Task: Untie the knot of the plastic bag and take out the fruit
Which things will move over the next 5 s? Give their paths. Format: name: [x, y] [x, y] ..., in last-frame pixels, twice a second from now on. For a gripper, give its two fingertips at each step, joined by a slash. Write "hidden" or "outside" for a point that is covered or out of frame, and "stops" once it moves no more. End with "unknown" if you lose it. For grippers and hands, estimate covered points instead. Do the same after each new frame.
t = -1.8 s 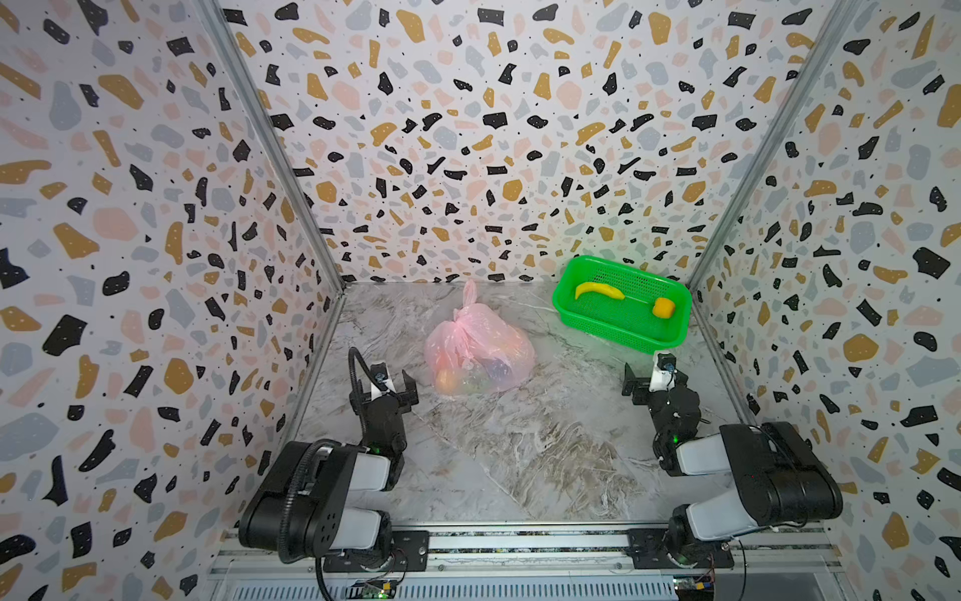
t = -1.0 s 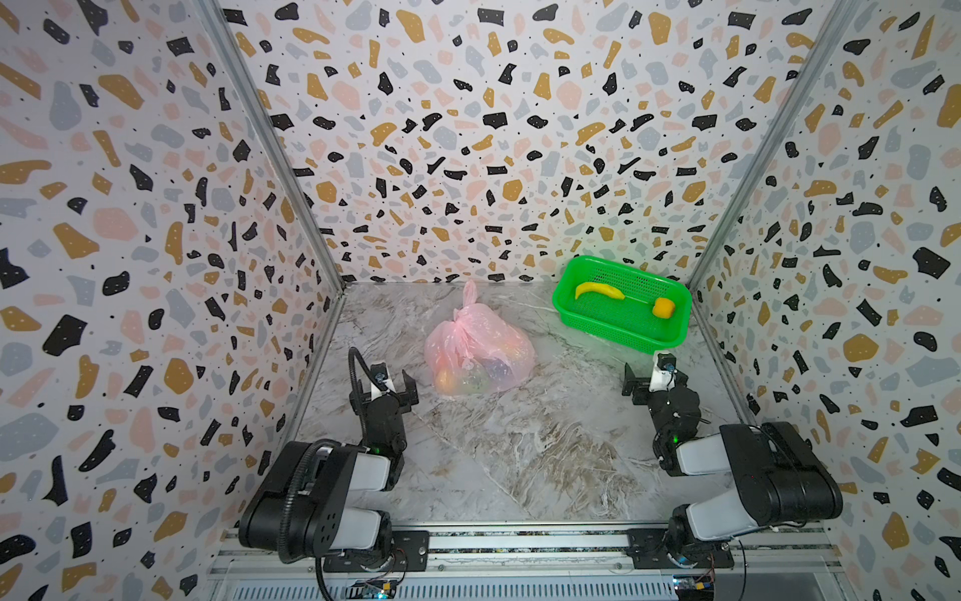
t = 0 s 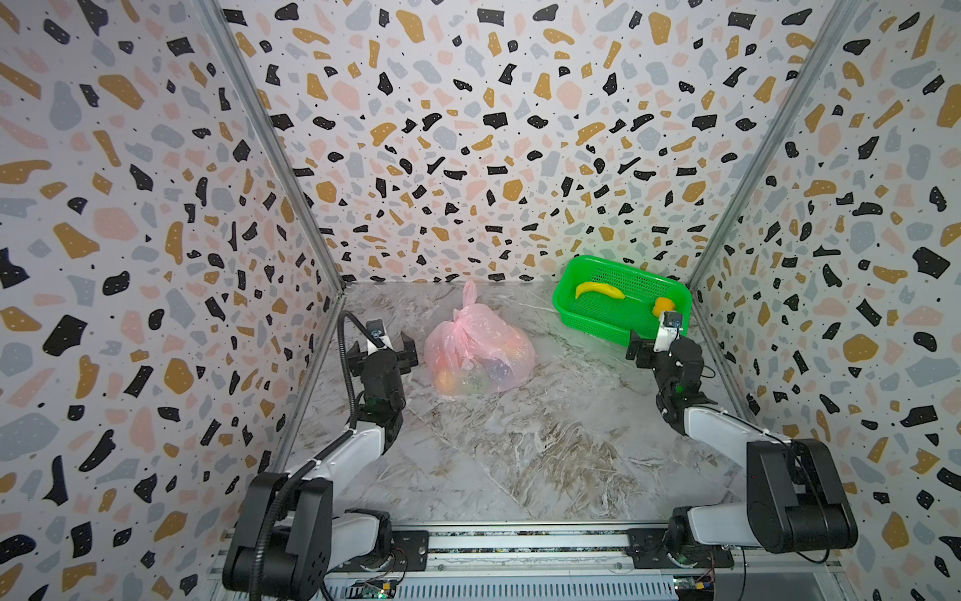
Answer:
green plastic basket: [622, 304] [622, 304] [622, 304] [622, 304] [621, 304] [617, 306] [608, 315] [607, 317] [622, 322] [638, 323] [647, 322]
robot's left gripper: [360, 343]/[401, 335] [384, 350]/[424, 347] [392, 353]/[432, 352] stops
robot's right gripper: [632, 331]/[671, 334] [627, 281]/[662, 283] [620, 304]/[649, 306] [618, 315]/[645, 317] [614, 321]/[641, 323] [603, 333]/[629, 333] [572, 353]/[598, 346] [571, 342]/[587, 335] [580, 341]/[584, 339] [591, 338]/[596, 337] [600, 335]/[605, 334]

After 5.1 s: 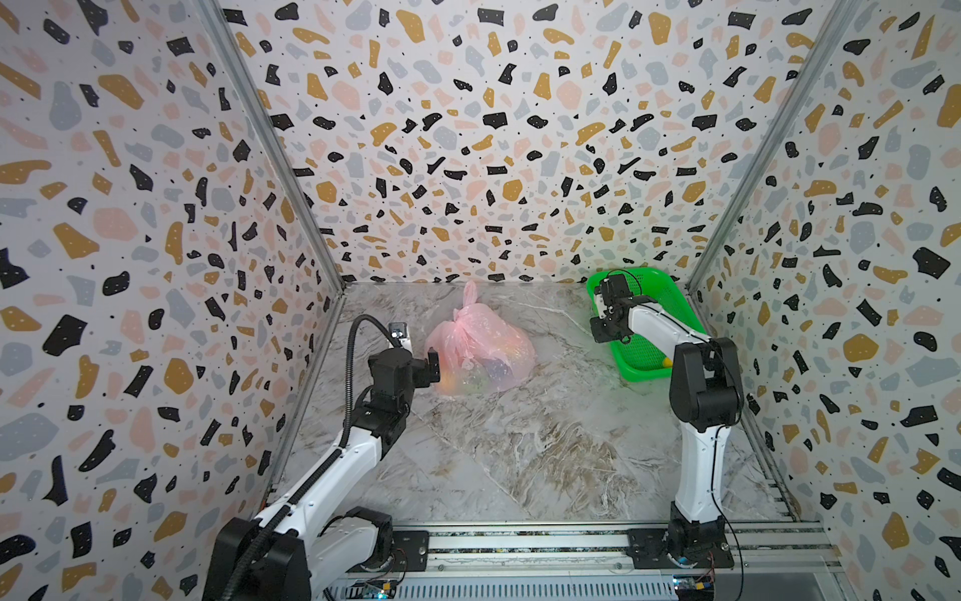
pink plastic bag of fruit: [479, 350] [479, 350] [478, 350] [478, 350] [478, 353] [482, 357] [504, 375] [522, 391] [535, 392] stops
robot's left gripper: [391, 352]/[431, 351] [391, 352]/[431, 351] [392, 355]/[432, 353] [392, 361]/[432, 360] [392, 361]/[433, 360] [392, 360]/[432, 359] [396, 356]/[437, 357] [427, 354]/[465, 364] [467, 357]/[499, 377] [491, 363]/[514, 380] [500, 369]/[514, 380]
robot's right gripper: [601, 334]/[605, 333] [596, 335]/[611, 332] [571, 327]/[601, 316] [507, 343]/[527, 322] [491, 336]/[506, 319] [502, 342]/[503, 341] [524, 369]/[525, 368] [555, 401]/[556, 400] [569, 390]/[582, 380] [561, 384]/[579, 370] [558, 380]/[576, 366]

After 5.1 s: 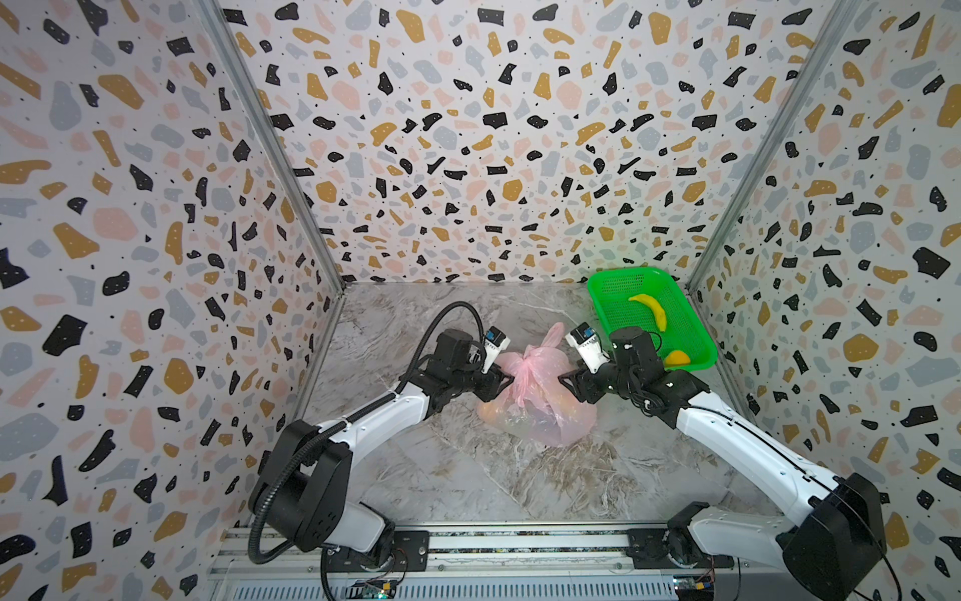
pink plastic bag of fruit: [538, 392] [537, 391] [529, 388] [513, 399] stops
robot's left gripper: [503, 371]/[514, 381] [513, 375]/[514, 375] [495, 369]/[495, 369] [477, 399]/[478, 399] [474, 399]/[474, 399] [471, 395]/[471, 395] [458, 389]/[459, 389] [447, 400]/[447, 400] [432, 395]/[459, 397] [438, 368]/[477, 379] [472, 355]/[473, 355]
robot's right gripper: [559, 379]/[577, 365] [553, 378]/[572, 363] [541, 375]/[558, 358] [523, 382]/[536, 363] [500, 390]/[509, 374] [510, 381]/[511, 380] [550, 377]/[551, 376] [571, 397]/[572, 397] stops

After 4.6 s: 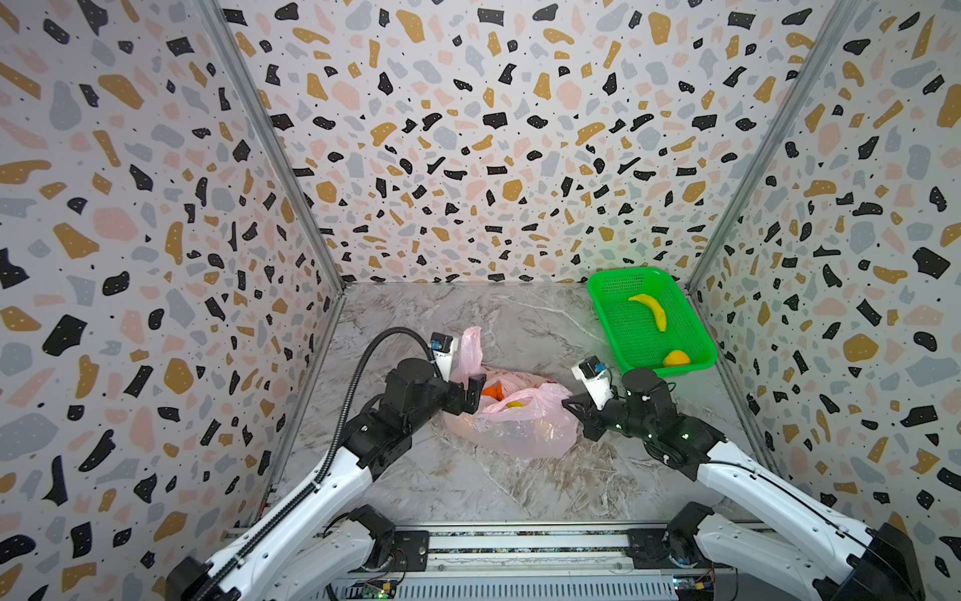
pink plastic bag of fruit: [510, 410] [510, 403] [508, 404] [506, 421] [508, 421] [506, 422] [510, 418] [527, 403] [527, 380] [518, 388] [510, 395]
robot's left gripper: [447, 365]/[485, 378] [470, 346]/[470, 346] [446, 363]/[447, 363] [449, 380]/[450, 380] [453, 380]/[454, 381] [453, 381]/[454, 381] [452, 382]/[452, 382] [460, 353]/[460, 353] [458, 346]/[459, 346] [449, 371]/[449, 372] [451, 380]/[452, 380]
robot's right gripper: [562, 404]/[563, 403] [568, 393]/[569, 393] [576, 395]/[584, 388] [542, 372]/[561, 352] [533, 389]/[548, 362] [525, 419]/[539, 383] [534, 405]/[537, 398] [571, 346]/[572, 345] [588, 361]/[592, 359] [596, 400]/[603, 399] [557, 367]/[580, 349]

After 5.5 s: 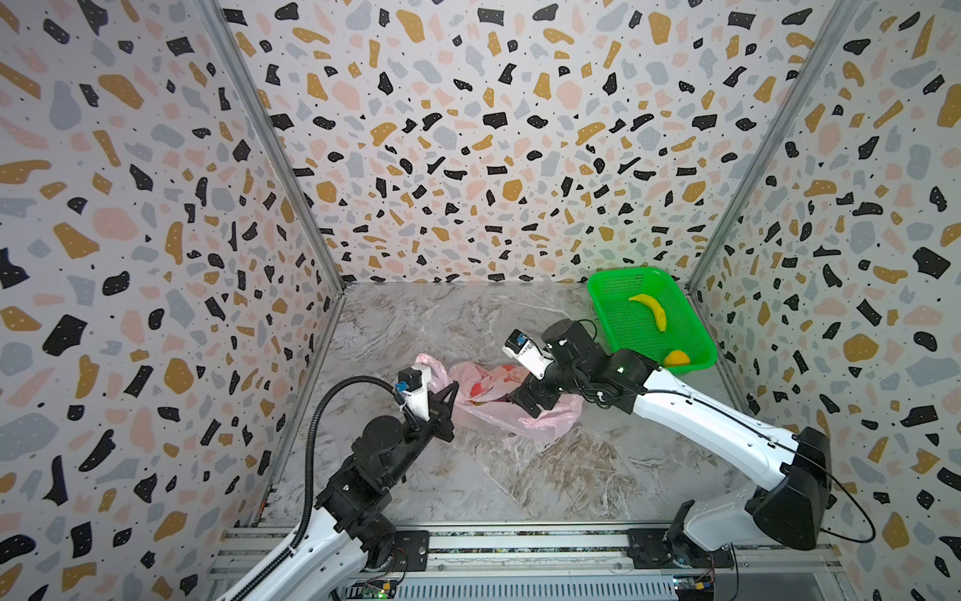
robot's left gripper: [458, 384]/[458, 385] [460, 387]/[460, 387] [450, 388]/[471, 395] [451, 390]/[483, 402] [445, 388]/[465, 391] [441, 393]/[442, 393] [431, 381]/[472, 390] [438, 377]/[479, 386] [462, 369]/[463, 370] [464, 379]/[464, 379] [463, 384]/[463, 385]
robot's right gripper: [508, 399]/[531, 365] [513, 397]/[524, 381] [519, 368]/[519, 368] [522, 361]/[522, 361] [521, 360]/[522, 359] [534, 349]/[535, 348] [529, 356]/[530, 355] [526, 357]/[527, 356] [527, 355]/[528, 354] [519, 342]/[529, 332] [503, 348]/[523, 323]

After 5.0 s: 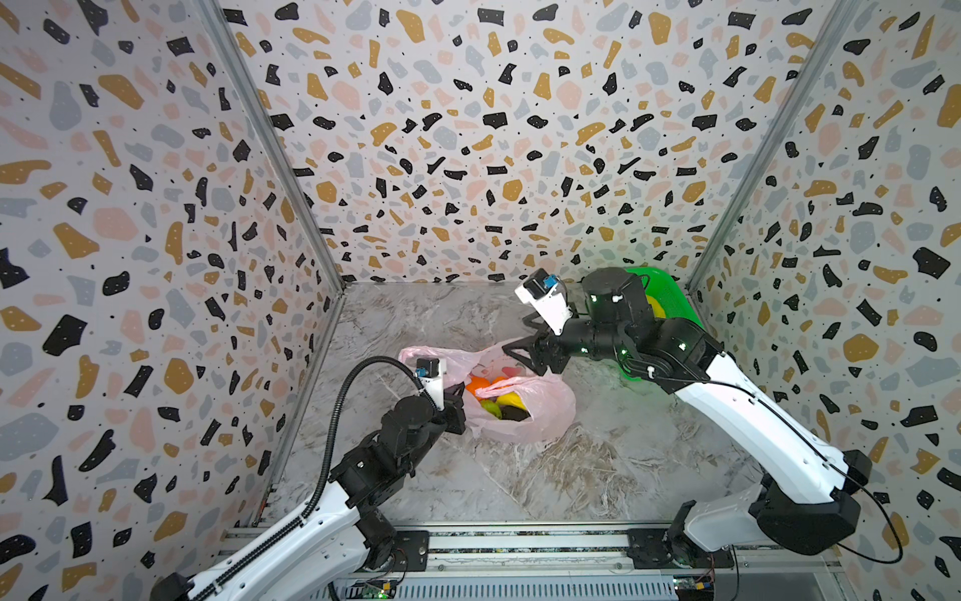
pink plastic bag of fruit: [502, 391] [499, 398] [514, 416] [521, 421] [518, 416] [514, 411] [514, 412] [517, 422] [516, 422] [512, 420] [520, 427]
robot's left gripper: [463, 384]/[463, 385] [460, 387]/[460, 387] [466, 395]/[466, 395] [473, 403]/[473, 403] [473, 404]/[474, 404] [479, 409]/[479, 409] [487, 410]/[487, 410] [484, 421]/[485, 421] [477, 428]/[477, 428] [456, 413]/[456, 413] [449, 415]/[469, 417]
robot's right gripper: [503, 348]/[523, 323] [490, 396]/[507, 382] [542, 460]/[573, 433] [503, 429]/[530, 407] [500, 439]/[519, 426] [505, 391]/[539, 379] [509, 381]/[542, 365] [518, 465]/[551, 443] [506, 432]/[540, 415] [486, 435]/[517, 416] [503, 456]/[534, 434]

